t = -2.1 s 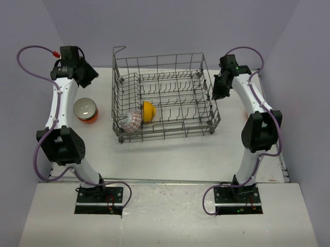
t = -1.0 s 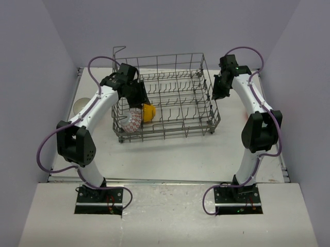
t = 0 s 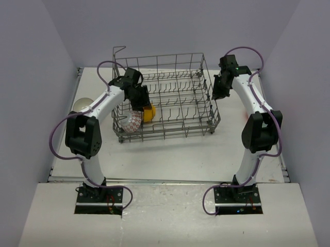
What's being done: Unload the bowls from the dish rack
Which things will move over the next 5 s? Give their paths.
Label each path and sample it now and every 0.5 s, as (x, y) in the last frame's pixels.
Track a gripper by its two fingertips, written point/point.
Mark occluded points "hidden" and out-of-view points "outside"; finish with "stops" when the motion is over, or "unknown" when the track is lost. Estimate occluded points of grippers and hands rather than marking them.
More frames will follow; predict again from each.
wire dish rack: (165, 98) (165, 98) (159, 98) (157, 96) (161, 93) (167, 90) (173, 87) stops
yellow bowl: (148, 112) (148, 112) (145, 109) (152, 100) (158, 96) (164, 94) (170, 87) (168, 88) (167, 91) (169, 93) (167, 90)
patterned bowl with blue interior: (131, 121) (131, 121) (125, 123) (124, 121) (128, 115) (133, 111) (137, 105) (138, 106) (138, 108) (138, 108) (138, 105)
robot's left gripper: (144, 110)/(151, 108) (150, 109)/(153, 107) (150, 106)/(150, 106) (154, 96)/(154, 96) (158, 88)/(158, 88) (161, 86)/(161, 85) (173, 82)/(173, 82) (170, 88)/(170, 87) (168, 89)/(169, 89) stops
robot's right gripper: (214, 99)/(214, 99) (214, 99)/(214, 99) (208, 99)/(208, 99) (206, 95)/(206, 95) (210, 92)/(210, 93) (212, 92)/(212, 92) (221, 91)/(221, 91) stops

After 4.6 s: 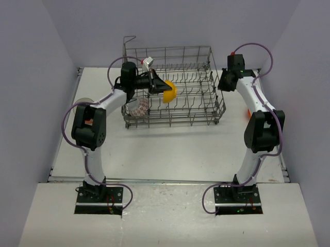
yellow bowl: (169, 92) (167, 90) (164, 91) (163, 89) (163, 82) (156, 68) (115, 55) (84, 82) (84, 100) (85, 85) (88, 88)
robot's left gripper: (171, 89)/(171, 89) (169, 93)/(169, 93) (166, 95)/(166, 95) (165, 92)/(165, 92) (166, 88)/(166, 88) (163, 68)/(163, 68) (115, 48)/(115, 48) (91, 76)/(91, 76) (93, 98)/(94, 97) (94, 80)/(95, 79) (97, 86)/(97, 86)

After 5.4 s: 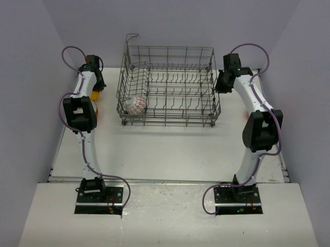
robot's left gripper: (100, 91)/(100, 91) (98, 92)/(103, 91) (97, 92)/(105, 89) (100, 91)/(109, 87) (104, 79)/(111, 75) (114, 90)/(122, 86) (113, 93)/(121, 89) (113, 96)/(121, 92) stops
robot's right gripper: (218, 93)/(218, 93) (218, 92)/(218, 93) (217, 93)/(219, 94) (217, 86)/(227, 89) (190, 70)/(206, 75) (152, 91)/(162, 98) (145, 98)/(154, 104) (140, 100)/(149, 106) (137, 101)/(146, 107) (137, 100)/(144, 105) (129, 100)/(136, 105)

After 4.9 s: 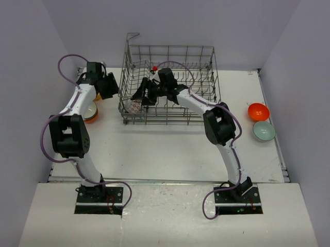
patterned bowl with blue interior: (134, 105) (133, 105) (132, 106) (133, 98) (146, 82) (183, 79) (230, 84) (253, 125) (248, 137) (244, 139) (241, 139)
robot's left gripper: (114, 96)/(122, 93) (114, 96)/(122, 93) (114, 97)/(123, 93) (115, 97)/(124, 94) (115, 95)/(124, 92) (114, 87)/(123, 83) (107, 89)/(117, 85) (97, 76)/(108, 72) (103, 72)/(113, 67) (103, 73)/(112, 68) (104, 74)/(114, 69)
robot's right gripper: (131, 100)/(138, 104) (131, 105)/(134, 107) (128, 103)/(129, 103) (129, 98)/(129, 98) (139, 81)/(140, 81) (174, 66)/(174, 66) (220, 73)/(221, 73) (245, 122)/(246, 122) (236, 135)/(236, 135) (231, 138)/(231, 138) (227, 138)/(231, 139)

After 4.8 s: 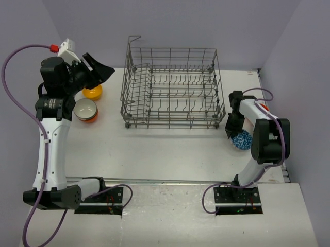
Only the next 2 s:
robot's left gripper: (104, 74)/(113, 69) (105, 75)/(114, 70) (105, 76)/(114, 71) (105, 78)/(114, 73) (105, 84)/(115, 78)
robot's right gripper: (230, 139)/(230, 139) (223, 136)/(231, 139) (223, 132)/(237, 136) (226, 126)/(240, 131) (227, 102)/(244, 110)

